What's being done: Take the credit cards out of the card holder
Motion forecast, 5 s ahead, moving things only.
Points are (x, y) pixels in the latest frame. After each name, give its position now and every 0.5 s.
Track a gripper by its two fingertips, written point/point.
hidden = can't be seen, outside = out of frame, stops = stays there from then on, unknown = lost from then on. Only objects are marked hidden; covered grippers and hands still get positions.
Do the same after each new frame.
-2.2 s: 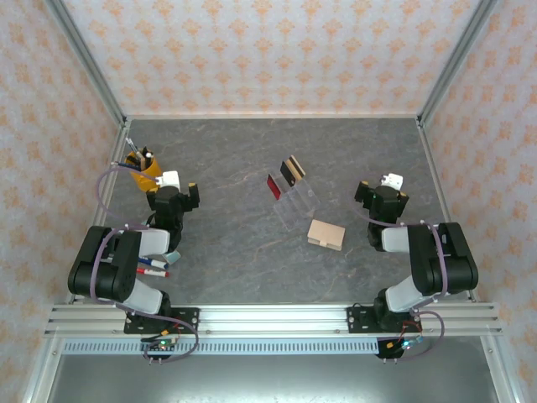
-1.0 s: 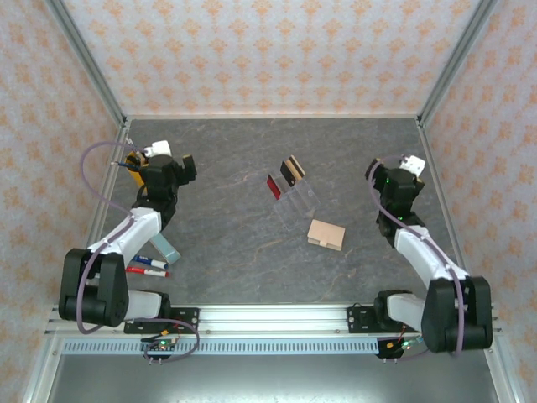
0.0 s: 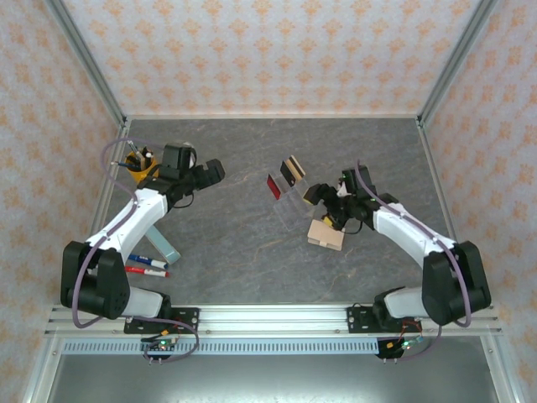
clear acrylic card stand with cards: (293, 195) (282, 181) (276, 173) stops
beige card holder: (326, 235) (326, 235) (326, 235) (326, 235) (318, 232) (306, 227) (301, 225) (299, 224) (274, 220) (228, 214) (229, 225)
robot's left gripper: (192, 181)/(218, 170) (206, 188)/(230, 177) (215, 194)/(239, 182) (226, 198)/(250, 187) (235, 202)/(257, 192) (264, 222)/(279, 215) (282, 222)/(289, 218) (287, 221)/(289, 220) (269, 207)/(269, 207) (217, 200)/(217, 200) (243, 214)/(258, 219)
robot's right gripper: (306, 199)/(322, 217) (295, 180)/(309, 194) (291, 171)/(310, 183) (333, 213)/(357, 224) (329, 230)/(340, 235) (313, 222)/(320, 227) (311, 221)/(318, 225) (310, 221)/(317, 225) (324, 202)/(340, 211) (332, 199)/(353, 212) (335, 203)/(356, 216)

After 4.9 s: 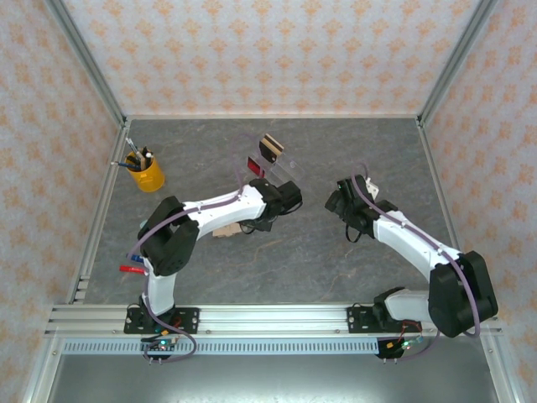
beige card holder: (229, 225) (231, 226) (232, 226) (232, 231) (233, 239) (247, 242) (266, 244) (268, 244) (268, 244) (269, 242) (270, 240)
robot's left gripper: (242, 217)/(252, 220) (218, 198)/(248, 199) (219, 209)/(247, 208) (219, 217)/(246, 216) (218, 234)/(245, 229) (235, 243)/(260, 236) (252, 247)/(264, 242) (251, 244)/(260, 239) (254, 244)/(263, 239) (263, 240)/(266, 237) (264, 236)/(265, 236)
robot's right gripper: (335, 203)/(356, 216) (325, 203)/(345, 215) (320, 203)/(339, 216) (320, 203)/(339, 216) (319, 207)/(339, 219) (310, 212)/(331, 223) (291, 223)/(308, 227) (276, 235)/(284, 235) (277, 236)/(284, 236) (279, 235)/(285, 236) (275, 227)/(286, 229)

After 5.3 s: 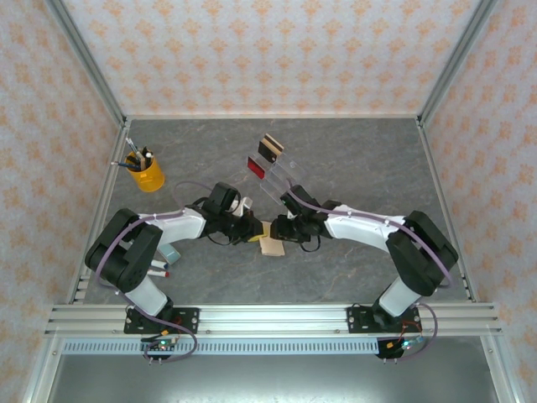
beige card holder: (271, 238) (271, 238) (272, 238) (270, 238) (267, 240) (266, 239) (269, 234) (279, 227) (286, 227) stops
robot's left gripper: (264, 235)/(265, 235) (265, 236)/(266, 235) (265, 235)/(266, 234) (264, 235)/(265, 235) (257, 238)/(263, 235) (236, 234)/(258, 225) (216, 219)/(242, 207) (230, 221)/(253, 210) (261, 226)/(273, 221) (273, 227)/(282, 223) (269, 228)/(279, 224)
robot's right gripper: (274, 234)/(284, 236) (271, 236)/(281, 237) (277, 235)/(284, 236) (289, 238)/(296, 238) (283, 236)/(290, 237) (282, 232)/(283, 232) (275, 219)/(275, 219) (299, 218)/(300, 218) (318, 222)/(319, 222) (319, 225)/(320, 225) (320, 228)/(320, 228)

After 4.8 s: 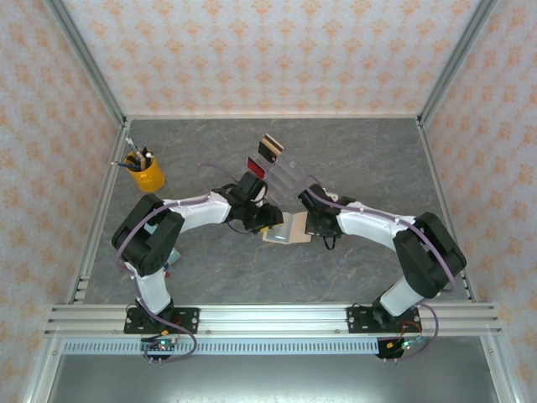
robot's right gripper: (320, 227)/(320, 227) (320, 229)/(320, 229) (319, 229)/(320, 230) (318, 230)/(319, 230) (318, 231)/(319, 231) (318, 231)/(319, 231) (318, 214)/(329, 217) (297, 221)/(308, 224) (297, 226)/(304, 228) stops

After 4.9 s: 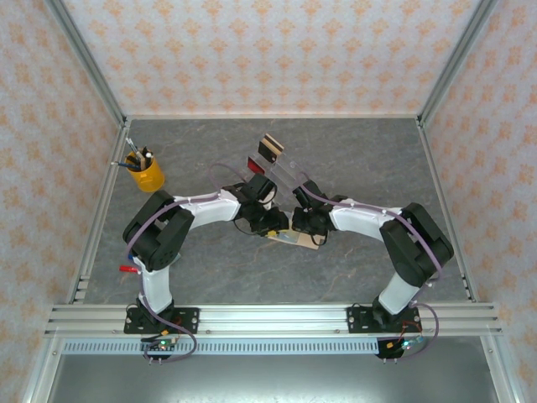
beige card holder: (295, 230) (295, 228) (296, 228) (297, 227) (296, 228) (291, 232) (286, 233) stops
robot's left gripper: (278, 233)/(287, 230) (280, 234)/(287, 231) (282, 234)/(287, 232) (283, 234)/(286, 233) (284, 233)/(287, 232) (287, 231)/(288, 230) (276, 231)/(281, 230) (288, 231)/(298, 227) (286, 233)/(296, 229) (282, 227)/(288, 224) (285, 230)/(290, 228)
robot's right gripper: (298, 226)/(303, 227) (297, 225)/(301, 226) (298, 224)/(301, 225) (299, 224)/(301, 225) (299, 225)/(301, 226) (296, 230)/(298, 230) (302, 218)/(311, 221) (312, 212)/(322, 217) (313, 215)/(322, 219) (302, 226)/(305, 227) (301, 230)/(304, 231)

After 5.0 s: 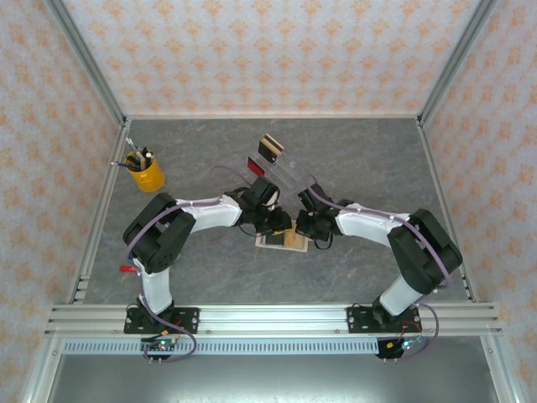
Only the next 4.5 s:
orange credit card: (294, 234) (293, 233) (292, 232) (290, 231) (284, 230) (268, 222) (259, 184) (261, 170) (266, 158) (273, 146)
robot's left gripper: (285, 230)/(290, 228) (283, 231)/(289, 229) (284, 230)/(288, 228) (285, 227)/(286, 227) (278, 225)/(278, 225) (263, 216)/(263, 216) (252, 179)/(252, 179) (254, 166)/(254, 166) (246, 176)/(250, 171) (192, 193)/(222, 184)
robot's right gripper: (301, 230)/(304, 231) (299, 229)/(302, 230) (298, 228)/(301, 229) (298, 228)/(301, 229) (298, 227)/(301, 229) (296, 220)/(302, 222) (278, 181)/(288, 191) (270, 171)/(272, 178) (273, 174)/(273, 174) (285, 150)/(285, 150)

